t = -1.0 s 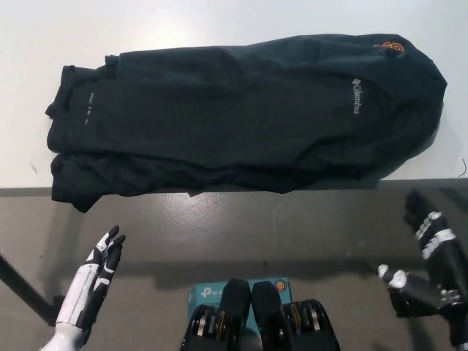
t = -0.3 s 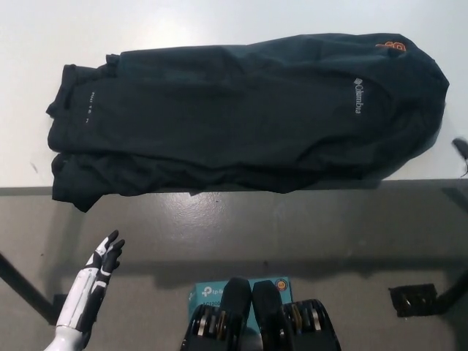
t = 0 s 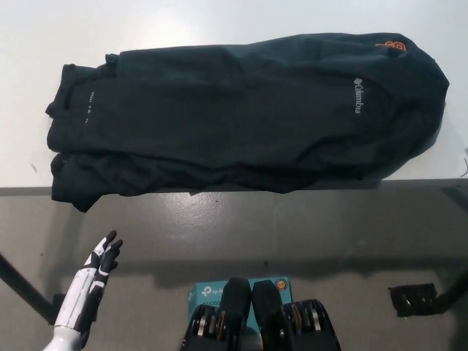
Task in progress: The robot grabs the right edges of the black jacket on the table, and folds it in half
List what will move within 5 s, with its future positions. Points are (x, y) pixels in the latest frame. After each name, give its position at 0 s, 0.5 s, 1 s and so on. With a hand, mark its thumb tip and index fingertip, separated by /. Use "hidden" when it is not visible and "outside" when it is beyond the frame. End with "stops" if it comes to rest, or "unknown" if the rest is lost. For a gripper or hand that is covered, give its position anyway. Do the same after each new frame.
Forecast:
black jacket: (247, 117) (247, 117) (247, 117) (247, 117) (247, 117) (247, 117) (246, 116) (244, 116) (236, 115) (198, 114) (178, 114)
left robot hand: (118, 249)/(115, 231) (115, 250)/(111, 232) (114, 249)/(110, 230) (112, 245)/(108, 227) (109, 243)/(105, 225) (106, 242)/(102, 224) (105, 241)/(100, 222) (105, 239)/(101, 221) (103, 233)/(99, 215) (104, 231)/(100, 212) (105, 226)/(102, 207)
right robot hand: outside (467, 111)/(467, 87) (467, 102)/(467, 91) (467, 102)/(467, 92) (466, 104)/(467, 96) (454, 102)/(465, 101) (437, 102)/(457, 99) (418, 95)/(437, 91) (396, 97)/(419, 91) (344, 92)/(367, 89) (324, 91)/(346, 86)

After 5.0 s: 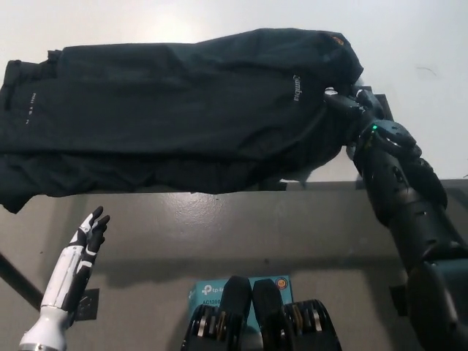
black jacket: (178, 114) (194, 112) (267, 116) (283, 114) (256, 108) (221, 110) (208, 112) (206, 117) stops
left robot hand: (105, 226)/(102, 207) (107, 221)/(104, 203) (107, 220)/(104, 202) (107, 220)/(105, 199) (107, 220)/(107, 195) (114, 218)/(114, 192) (130, 217)/(131, 205) (150, 223)/(146, 209) (142, 219)/(138, 186) (149, 226)/(149, 196) (141, 234)/(143, 208)
right robot hand: (324, 91)/(346, 86) (360, 80)/(377, 68) (460, 66)/(467, 50) outside outside (160, 15)/(164, 0) (116, 61)/(98, 35) (106, 113)/(94, 55) (105, 102)/(86, 27) outside outside

